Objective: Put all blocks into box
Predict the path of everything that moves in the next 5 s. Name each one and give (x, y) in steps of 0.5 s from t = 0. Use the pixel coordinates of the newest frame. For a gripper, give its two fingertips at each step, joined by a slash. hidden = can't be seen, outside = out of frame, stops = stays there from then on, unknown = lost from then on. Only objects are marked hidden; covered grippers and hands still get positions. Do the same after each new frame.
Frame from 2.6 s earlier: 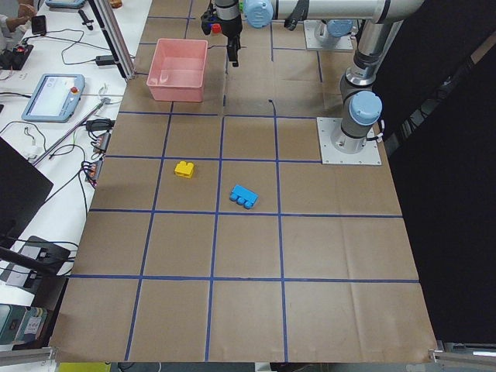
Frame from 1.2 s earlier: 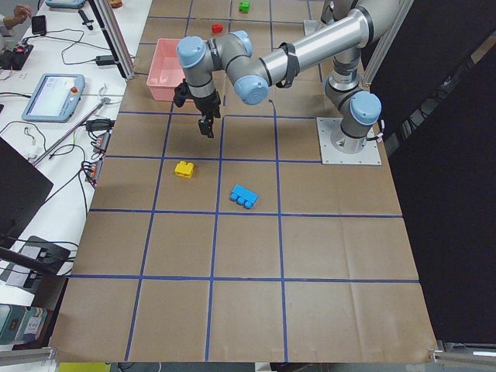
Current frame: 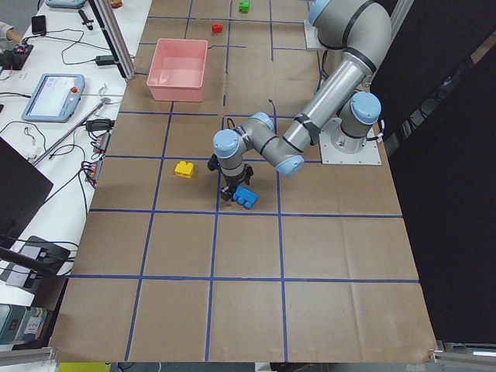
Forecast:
blue block: (243, 197) (244, 197) (238, 186) (217, 145) (198, 109) (188, 90) hidden hidden hidden (184, 81) (184, 81)
right gripper: (226, 201)/(235, 192) (228, 202)/(235, 194) (224, 190)/(229, 184) (205, 150)/(209, 145) (187, 113)/(190, 108) (176, 86)/(176, 80) (169, 89)/(168, 83) (166, 118)/(164, 112) (169, 143)/(170, 137) (174, 168)/(177, 160) (175, 173)/(179, 166)

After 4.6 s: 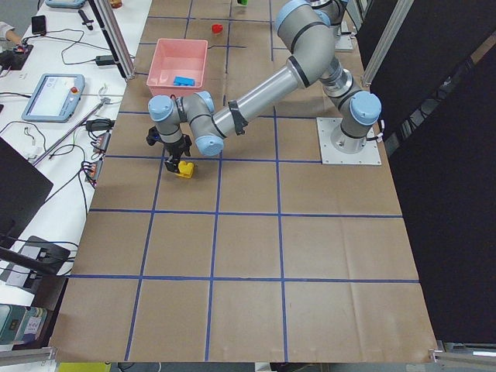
yellow block: (184, 169) (184, 168) (184, 157) (185, 124) (186, 90) hidden hidden hidden hidden hidden hidden
green block: (242, 1) hidden hidden hidden hidden hidden (184, 62) stops
right gripper: (174, 173)/(179, 165) (175, 173)/(179, 166) (176, 164)/(180, 158) (178, 130)/(181, 124) (179, 97)/(181, 91) (183, 80)/(183, 75) (188, 77)/(186, 71) (197, 73)/(195, 68) (210, 69)/(209, 63) (218, 65)/(217, 60) (220, 63)/(219, 57)
left gripper: (238, 3)/(238, 0) outside outside outside (180, 28)/(180, 23) outside outside outside outside (209, 27)/(209, 22) (200, 18)/(200, 14)

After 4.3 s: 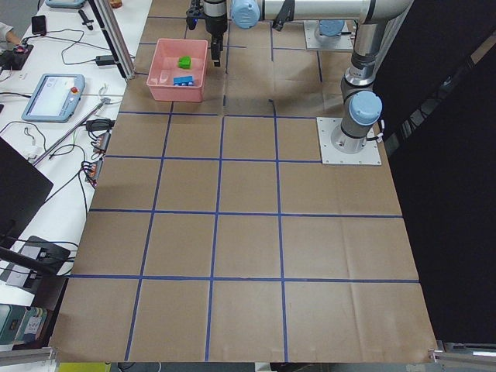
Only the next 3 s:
red block: hidden hidden hidden (189, 14) (184, 52) (179, 67) (175, 77)
right gripper: (217, 67)/(216, 61) (219, 64)/(218, 59) (221, 62)/(220, 56) (223, 60)/(222, 54) stops
left gripper: (213, 31)/(213, 26) (204, 22)/(204, 18) (195, 13)/(195, 9) (187, 14)/(187, 10) (182, 40)/(183, 35) (184, 30)/(185, 25) (187, 19)/(188, 14)

